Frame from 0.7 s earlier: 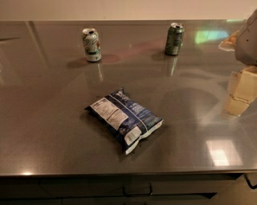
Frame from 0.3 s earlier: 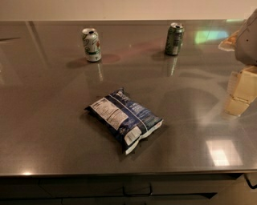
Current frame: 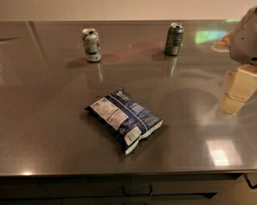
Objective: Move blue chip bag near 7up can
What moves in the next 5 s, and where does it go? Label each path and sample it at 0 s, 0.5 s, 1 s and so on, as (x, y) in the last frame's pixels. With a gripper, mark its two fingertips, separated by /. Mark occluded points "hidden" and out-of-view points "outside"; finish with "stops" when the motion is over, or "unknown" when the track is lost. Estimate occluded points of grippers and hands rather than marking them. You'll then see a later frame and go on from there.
blue chip bag: (124, 119) (124, 119) (124, 119) (124, 119) (124, 119) (124, 119) (123, 118) (121, 116) (118, 107) (113, 94) (110, 80)
robot gripper: (222, 117)/(212, 48) (201, 123)/(191, 58) (183, 132)/(173, 70) (168, 141)/(160, 81) (152, 149)/(148, 89) (146, 150)/(144, 91) (137, 141)/(138, 99) (129, 131)/(133, 108) (125, 117)/(129, 102) (121, 100)/(123, 89) (116, 86)/(119, 76)

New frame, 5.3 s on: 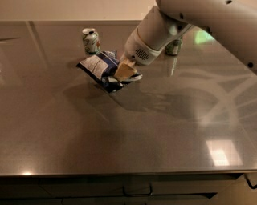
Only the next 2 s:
blue chip bag: (108, 71) (111, 67) (113, 62) (115, 61) (116, 68)
robot gripper: (114, 78)/(117, 68) (116, 73)/(119, 64) (118, 68)/(120, 59) (118, 67)/(122, 56) (116, 72)/(122, 54)

